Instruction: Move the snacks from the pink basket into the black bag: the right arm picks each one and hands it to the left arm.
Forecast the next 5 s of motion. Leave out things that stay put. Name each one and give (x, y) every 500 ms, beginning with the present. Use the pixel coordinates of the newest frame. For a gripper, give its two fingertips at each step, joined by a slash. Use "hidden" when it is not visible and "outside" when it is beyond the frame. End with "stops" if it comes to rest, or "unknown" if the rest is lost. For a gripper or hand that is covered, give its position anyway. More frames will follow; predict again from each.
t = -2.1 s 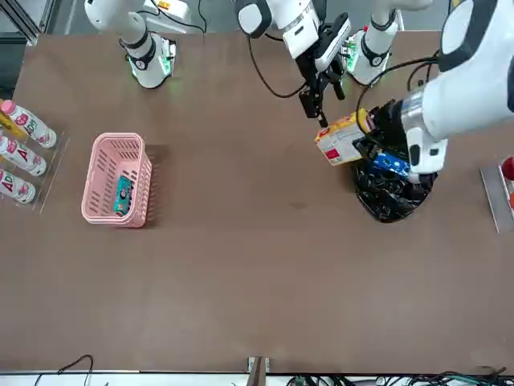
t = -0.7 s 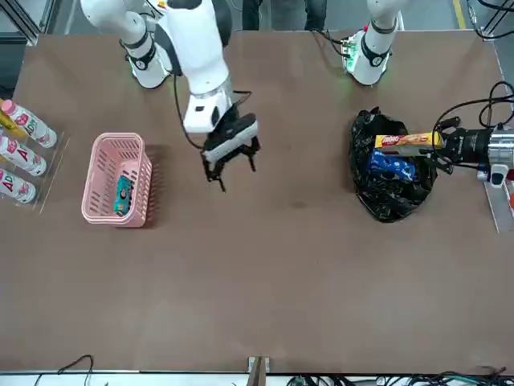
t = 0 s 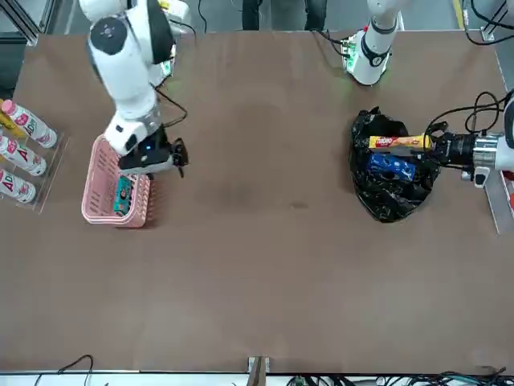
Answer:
left gripper: (153, 180)/(182, 177) (111, 177)/(141, 174) (100, 179)/(127, 178) (95, 180)/(121, 181) (103, 181)/(126, 182) (109, 183)/(130, 185) (112, 186)/(133, 188) (113, 187)/(133, 191) (115, 188)/(132, 194) stops
right gripper: (416, 139)/(416, 154) (416, 142)/(416, 156) (429, 136)/(430, 163) (445, 135)/(442, 169) (463, 139)/(453, 172) (471, 143)/(460, 168) (465, 148)/(460, 156) (447, 129)/(444, 142) (438, 141)/(434, 151) (429, 148)/(427, 158) (421, 154)/(420, 166)

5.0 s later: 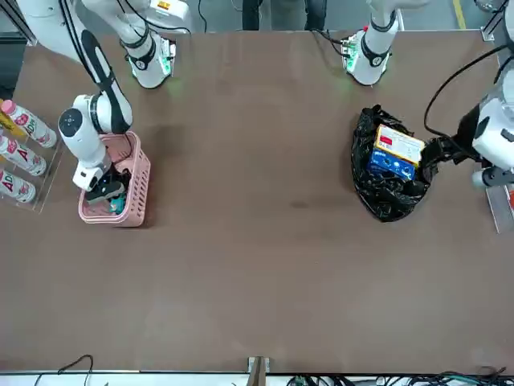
teal snack pack: (120, 195) (120, 196) (121, 197) (122, 197) (123, 197) (124, 197) (118, 189) (112, 180) (112, 174) (126, 173) (184, 157)
left gripper: (112, 190)/(128, 194) (114, 191)/(129, 195) (115, 192)/(129, 195) (116, 193)/(130, 195) (118, 193)/(130, 195) (120, 194)/(130, 195) (114, 186)/(124, 187) (108, 178)/(118, 179) (108, 173)/(118, 173) (123, 174)/(133, 171) (180, 159)/(190, 154)
right gripper: (421, 154)/(420, 166) (421, 154)/(420, 166) (421, 154)/(420, 166) (423, 156)/(422, 166) (425, 157)/(424, 167) (426, 158)/(426, 167) (427, 159)/(427, 168) (428, 160)/(428, 169) (428, 162)/(428, 171) (425, 168)/(426, 175) (414, 187)/(416, 195)

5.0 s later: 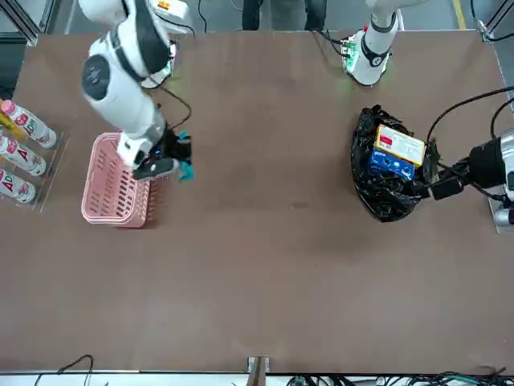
teal snack pack: (184, 157) (235, 150) (276, 148) (308, 137) (323, 124) (325, 119) (324, 118) (324, 117) (325, 118) (330, 119) (361, 139)
left gripper: (180, 159)/(190, 154) (230, 150)/(241, 145) (270, 148)/(279, 142) (301, 139)/(310, 132) (316, 127)/(324, 119) (319, 123)/(327, 114) (319, 122)/(327, 113) (319, 121)/(327, 113) (319, 122)/(328, 113) (319, 127)/(334, 110) (314, 135)/(336, 109)
right gripper: (414, 187)/(416, 195) (398, 190)/(401, 198) (373, 181)/(374, 188) (345, 172)/(346, 179) (334, 151)/(335, 158) (332, 122)/(332, 129) (329, 114)/(330, 121) (331, 114)/(332, 120) (333, 116)/(334, 121) (337, 118)/(338, 123) (370, 137)/(371, 143)

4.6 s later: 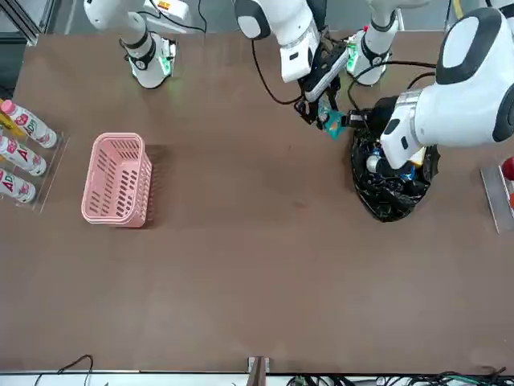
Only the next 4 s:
teal snack pack: (331, 120) (369, 144) (384, 152) (392, 158) (394, 168) (396, 178) (397, 183) stops
left gripper: (320, 129)/(336, 109) (312, 136)/(336, 109) (261, 163)/(290, 140) (203, 187)/(232, 170) (160, 181)/(178, 167) (118, 175)/(123, 164) (97, 168)/(96, 158) (89, 160)/(87, 150) (81, 151)/(79, 142)
right gripper: (338, 118)/(339, 124) (378, 142)/(378, 147) (394, 149)/(395, 155) (407, 153)/(408, 159) (425, 157)/(427, 164) (443, 162)/(445, 169) (451, 156)/(454, 164) (452, 144)/(455, 152) (453, 133)/(456, 141)

